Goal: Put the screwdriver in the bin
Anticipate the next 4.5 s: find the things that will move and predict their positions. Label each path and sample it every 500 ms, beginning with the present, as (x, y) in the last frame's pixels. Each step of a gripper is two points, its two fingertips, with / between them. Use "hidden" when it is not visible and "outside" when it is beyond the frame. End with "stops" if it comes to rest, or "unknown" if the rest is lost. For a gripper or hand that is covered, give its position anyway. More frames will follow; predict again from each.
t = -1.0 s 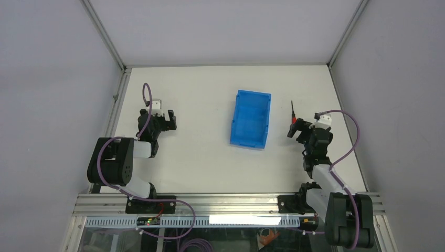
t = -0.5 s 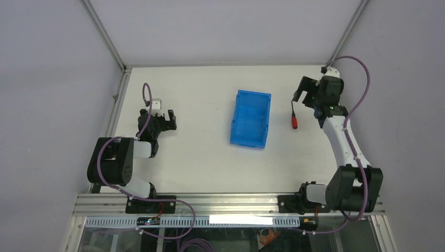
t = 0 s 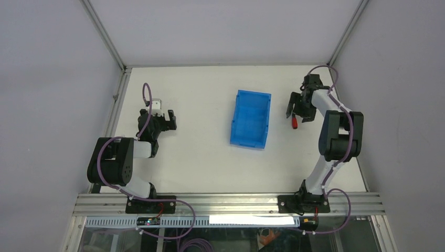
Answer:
red-handled screwdriver: (293, 116) (296, 113) (298, 98) (278, 84) (248, 96) (247, 116) (244, 124) stops
robot's right gripper: (288, 117)/(302, 121) (293, 123)/(297, 124) (301, 102)/(305, 103) (274, 94)/(279, 94) (248, 108)/(253, 107) (248, 125)/(252, 125) (245, 132)/(252, 131) (238, 116)/(256, 114) (264, 88)/(287, 89) (322, 90)/(344, 100)

